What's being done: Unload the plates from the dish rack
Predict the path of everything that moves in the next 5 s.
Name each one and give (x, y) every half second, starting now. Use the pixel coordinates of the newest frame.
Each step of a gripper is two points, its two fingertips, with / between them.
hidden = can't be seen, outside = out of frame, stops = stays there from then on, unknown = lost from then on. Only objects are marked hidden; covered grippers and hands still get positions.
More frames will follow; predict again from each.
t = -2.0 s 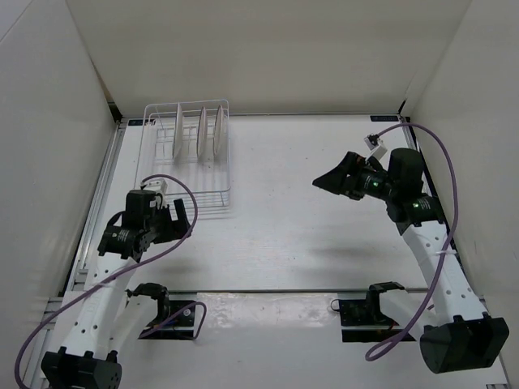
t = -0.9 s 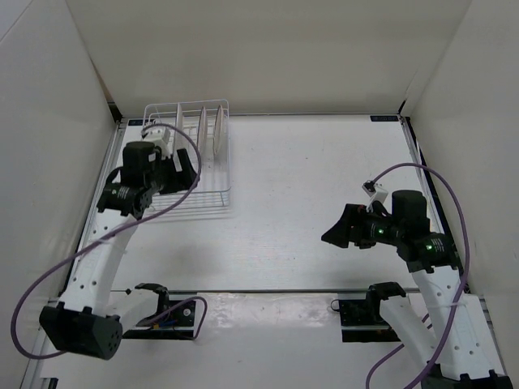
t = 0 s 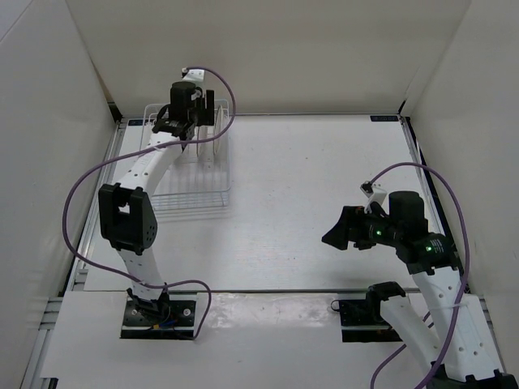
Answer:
white plate with dark rim: hidden (178, 131) (178, 131) (178, 131) (172, 122) (166, 112) (184, 117) (291, 190) (283, 238) (284, 259) (283, 260)
robot's left gripper: (186, 111)/(208, 112) (159, 114)/(179, 111) (175, 124)/(188, 122) (182, 123)/(183, 122) (182, 123)/(183, 122) (173, 114)/(175, 113) (188, 113)/(190, 114) (292, 208)/(293, 209) (292, 253)/(292, 255) (290, 268)/(293, 288) (282, 264)/(289, 291)
robot's right gripper: (323, 237)/(343, 235) (323, 240)/(343, 237) (323, 243)/(343, 240) (324, 242)/(345, 239) (324, 243)/(345, 240) (324, 243)/(345, 240) (324, 243)/(345, 240) (341, 233)/(367, 235) (368, 235)/(398, 240) (372, 237)/(403, 243) (373, 237)/(405, 243)

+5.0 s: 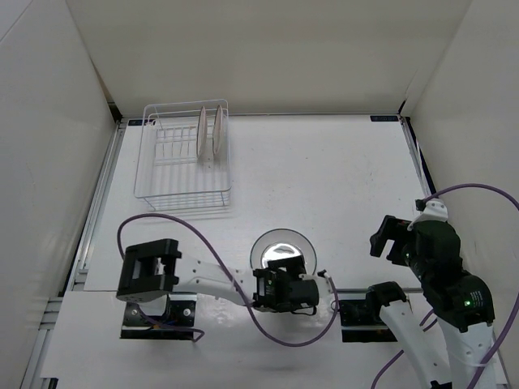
orange sunburst plate: (202, 132) (202, 132) (202, 132) (202, 132) (200, 133) (201, 133) (214, 133) (240, 191) (212, 252) (217, 262) (211, 255)
orange sunburst plate: (218, 130) (218, 130) (218, 130) (218, 130) (216, 131) (212, 133) hidden (209, 136) stops
white wire dish rack: (185, 156) (185, 156) (185, 156) (185, 156) (183, 156) (177, 158) (173, 158) stops
robot's left gripper: (282, 264)/(289, 291) (247, 190)/(270, 211) (191, 159)/(219, 163) (192, 103)/(213, 104) (192, 118)/(205, 118) (200, 122)/(201, 122) (195, 98)/(196, 99) (255, 193)/(256, 194) (233, 255)/(233, 255) (235, 264)/(235, 264) (216, 251)/(217, 251)
robot's right gripper: (373, 237)/(405, 243) (368, 238)/(399, 242) (359, 241)/(389, 244) (353, 241)/(381, 243) (351, 241)/(379, 243) stops

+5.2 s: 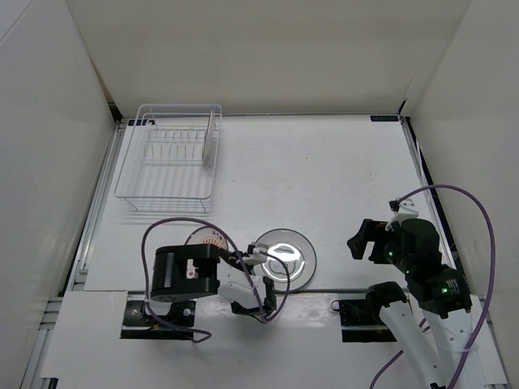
robot's left gripper: (221, 248)/(222, 248) (219, 247)/(225, 248) (215, 243)/(238, 246) (210, 225)/(243, 231) (197, 191)/(226, 217) (245, 180)/(267, 216) (273, 213)/(277, 249) (222, 149)/(243, 169) (201, 126)/(222, 134) (205, 118)/(221, 123) (213, 125)/(214, 126)

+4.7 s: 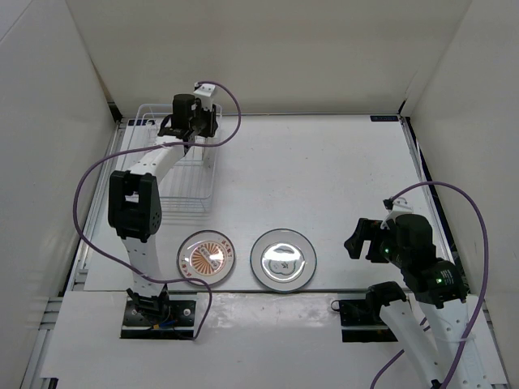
orange sunburst plate: (209, 136) (206, 133) (211, 101) (228, 178) (224, 225) (202, 245) (198, 255) (205, 259) stops
robot's left gripper: (211, 124)/(217, 126) (211, 126)/(213, 127) (215, 99)/(216, 99) (246, 184)/(247, 185) (239, 245)/(239, 246) (217, 256)/(218, 257) (214, 259)/(220, 266) (228, 249)/(243, 268) (212, 175)/(237, 187) (196, 175)/(211, 178) (202, 178)/(203, 178)

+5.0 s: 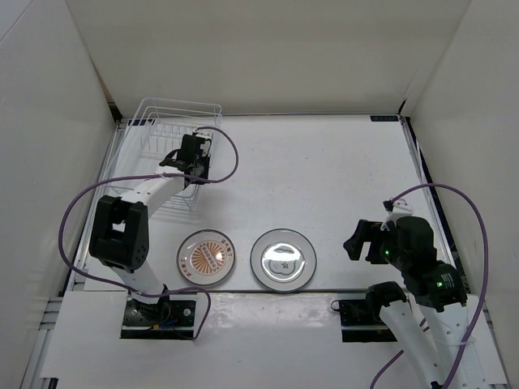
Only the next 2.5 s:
robot's left gripper: (202, 178)/(203, 178) (204, 177)/(204, 178) (192, 179)/(217, 179) (189, 154)/(217, 157) (175, 232)/(201, 237) (175, 237)/(200, 245)

